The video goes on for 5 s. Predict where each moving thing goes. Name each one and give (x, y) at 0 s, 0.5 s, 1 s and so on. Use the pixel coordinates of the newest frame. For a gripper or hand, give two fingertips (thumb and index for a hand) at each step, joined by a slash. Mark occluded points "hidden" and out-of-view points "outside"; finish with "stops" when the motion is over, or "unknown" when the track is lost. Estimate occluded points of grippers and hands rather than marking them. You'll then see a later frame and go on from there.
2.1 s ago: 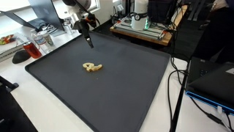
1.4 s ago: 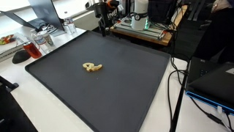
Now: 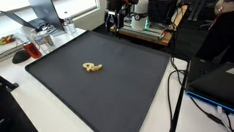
human hand holding a controller: outside outside (226, 7)/(220, 13) (223, 8)/(219, 13) (219, 8)/(216, 14) (215, 8)/(214, 15) (210, 10)/(209, 17) (205, 11)/(205, 19) (202, 11)/(202, 19) (201, 10)/(201, 17) (202, 9)/(203, 17)
gripper: (108, 32)/(116, 36) (110, 31)/(118, 38) (107, 40)/(114, 49) (102, 50)/(105, 58) (98, 54)/(99, 63) (96, 56)/(94, 65) (95, 59)/(90, 68) (95, 62)/(88, 71) (94, 63)/(86, 72) (92, 63)/(84, 71) (90, 66)/(85, 70)

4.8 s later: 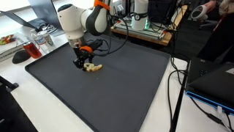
human hand holding a controller: (201, 9)/(201, 17) (204, 9)/(204, 17) (207, 9)/(205, 16) (208, 8)/(205, 16) (208, 7)/(206, 15) (211, 5)/(207, 12) (218, 4)/(213, 12) (226, 7)/(221, 14) outside outside outside
gripper: (91, 64)/(85, 70) (89, 67)/(87, 69) (89, 68)/(89, 69) (90, 69)/(90, 69) (90, 68)/(90, 69) (91, 65)/(87, 70) (89, 59)/(82, 68) (92, 57)/(86, 68) (95, 54)/(90, 66) (97, 55)/(94, 68) (99, 55)/(100, 66)

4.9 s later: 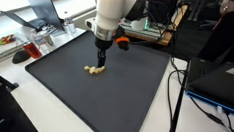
human hand holding a controller: outside outside outside outside (200, 1)/(195, 4) (197, 5)/(191, 11) (189, 8)/(183, 15) (183, 13)/(176, 20) (186, 16)/(179, 21) (196, 18)/(188, 24) (207, 21)/(199, 29)
gripper: (99, 55)/(99, 67) (100, 53)/(104, 62) (106, 50)/(113, 56) (104, 48)/(110, 50) (97, 42)/(101, 45) (92, 46)/(95, 48) (86, 49)/(88, 52) (79, 50)/(82, 54) (72, 50)/(75, 54) (66, 52)/(72, 57) (66, 54)/(73, 61)

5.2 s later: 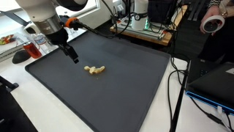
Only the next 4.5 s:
human hand holding a controller: (212, 22)/(203, 31) (221, 18)/(214, 26) (230, 15)/(224, 21) outside outside outside outside outside outside outside
gripper: (68, 54)/(76, 62) (76, 55)/(85, 64) (81, 56)/(89, 67) (85, 55)/(93, 68) (88, 49)/(94, 61) (89, 43)/(94, 52) (91, 39)/(96, 45) (95, 37)/(102, 41) (96, 35)/(104, 38) (96, 28)/(105, 31)

